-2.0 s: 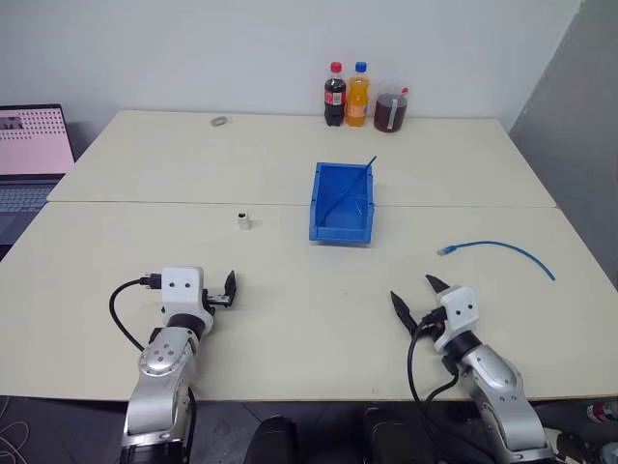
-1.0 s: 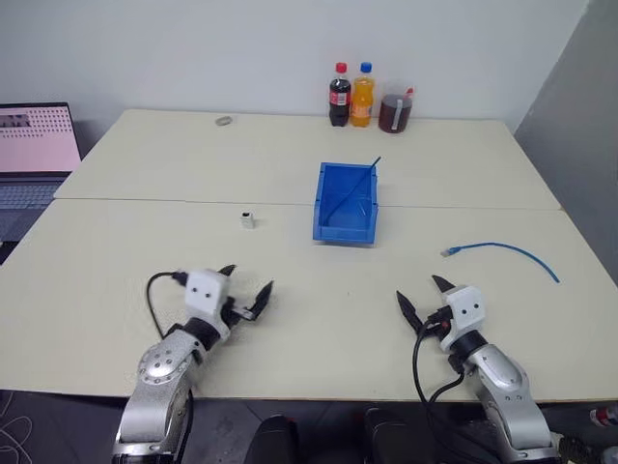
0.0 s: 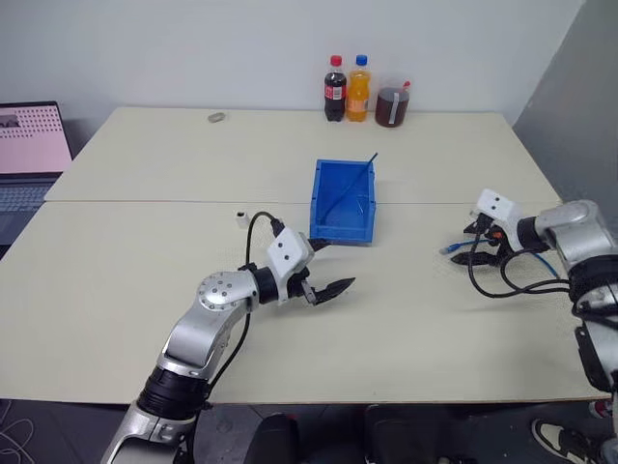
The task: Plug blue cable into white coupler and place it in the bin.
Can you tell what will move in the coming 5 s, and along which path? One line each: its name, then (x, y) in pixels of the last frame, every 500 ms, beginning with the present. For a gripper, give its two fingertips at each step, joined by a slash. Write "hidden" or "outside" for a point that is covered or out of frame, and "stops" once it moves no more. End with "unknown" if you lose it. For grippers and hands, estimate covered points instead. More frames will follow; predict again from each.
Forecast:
blue ethernet cable: (502, 246) (502, 247) (459, 285) (359, 306) (353, 308) (350, 307) (351, 304) (351, 297) (409, 235) (419, 225) (425, 225)
left gripper: (331, 243)/(356, 277) (335, 237)/(359, 275) (291, 266)/(314, 301) (229, 296)/(253, 328) (234, 296)/(257, 328) (262, 292)/(279, 325) (282, 297)/(292, 318) (292, 306)/(295, 312) (326, 258)/(330, 265) (330, 256)/(332, 263) (335, 257)/(338, 264)
right gripper: (450, 259)/(463, 231) (447, 259)/(452, 250) (401, 271)/(404, 265) (297, 315)/(299, 304) (304, 325)/(302, 296) (340, 342)/(347, 302) (359, 333)/(373, 292) (357, 320)/(376, 281) (339, 312)/(360, 287) (328, 263)/(348, 249) (330, 253)/(333, 248)

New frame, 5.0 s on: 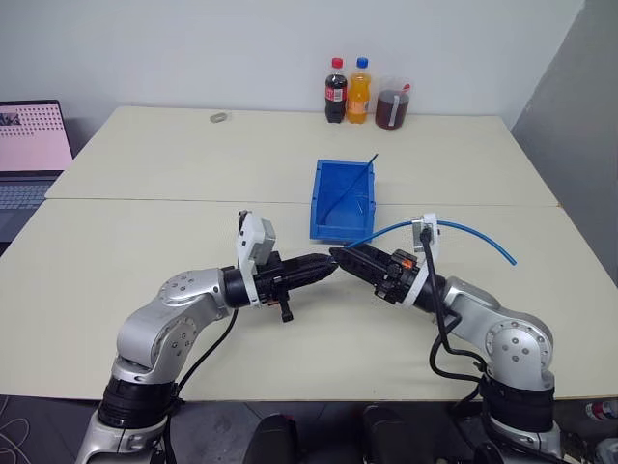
blue ethernet cable: (425, 225) (432, 210) (431, 216) (431, 219) (430, 223) (428, 225) (428, 225) (428, 225) (430, 226) (447, 243) (419, 281)
white coupler: (243, 219) (243, 219) (243, 219) (243, 219) (243, 219) (243, 219) (243, 219) (243, 219) hidden (285, 263) (312, 296)
left gripper: (335, 257)/(338, 264) (336, 254)/(339, 261) (332, 259)/(342, 271) (313, 262)/(332, 288) (261, 252)/(292, 272) (219, 231)/(261, 237) (222, 222)/(261, 226) (228, 218)/(261, 220) (241, 218)/(255, 221) (290, 262)/(297, 270) (319, 295)/(321, 308)
right gripper: (330, 253)/(333, 248) (330, 252)/(334, 247) (331, 255)/(335, 250) (332, 256)/(336, 251) (335, 261)/(339, 256) (334, 263)/(339, 258) (335, 263)/(339, 258) (336, 263)/(340, 258) (338, 264)/(341, 259) (348, 274)/(352, 269) (331, 298)/(335, 290)

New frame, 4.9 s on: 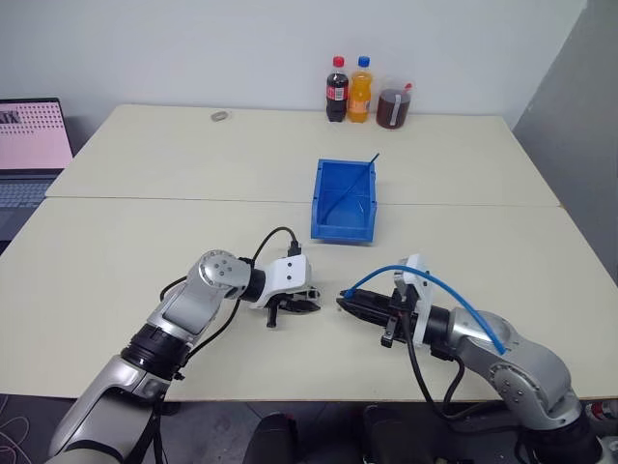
blue ethernet cable: (432, 280) (370, 281) (367, 287) (363, 297) (360, 306) (356, 311) (353, 317) (350, 322) (346, 322) stops
right gripper: (336, 301)/(341, 292) (309, 289)/(312, 280) (308, 288)/(311, 279) (306, 291)/(310, 282) (305, 294)/(309, 284) (303, 294)/(308, 285) (302, 295)/(307, 286) (301, 296)/(306, 287) (299, 297)/(303, 288) (295, 297)/(299, 289) (294, 300)/(298, 292)

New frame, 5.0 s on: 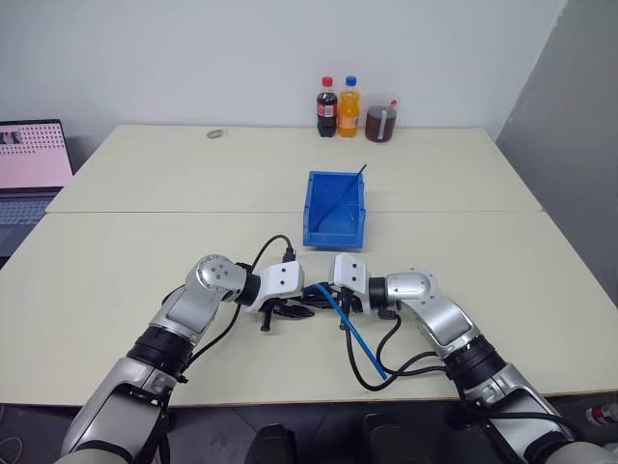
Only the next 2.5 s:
blue ethernet cable: (344, 319) (342, 320) (350, 324) (345, 299) (327, 234) (309, 169)
white coupler: hidden hidden (313, 312) (317, 297) (329, 258) (341, 218)
left gripper: (312, 303)/(315, 314) (309, 305)/(312, 318) (306, 299)/(307, 328) (298, 282)/(302, 322) (289, 251)/(300, 290) (280, 220)/(297, 257)
right gripper: (294, 300)/(298, 292) (291, 304)/(295, 296) (303, 307)/(307, 299) (311, 288)/(314, 280) (322, 240)/(326, 233) (333, 191)/(337, 186)

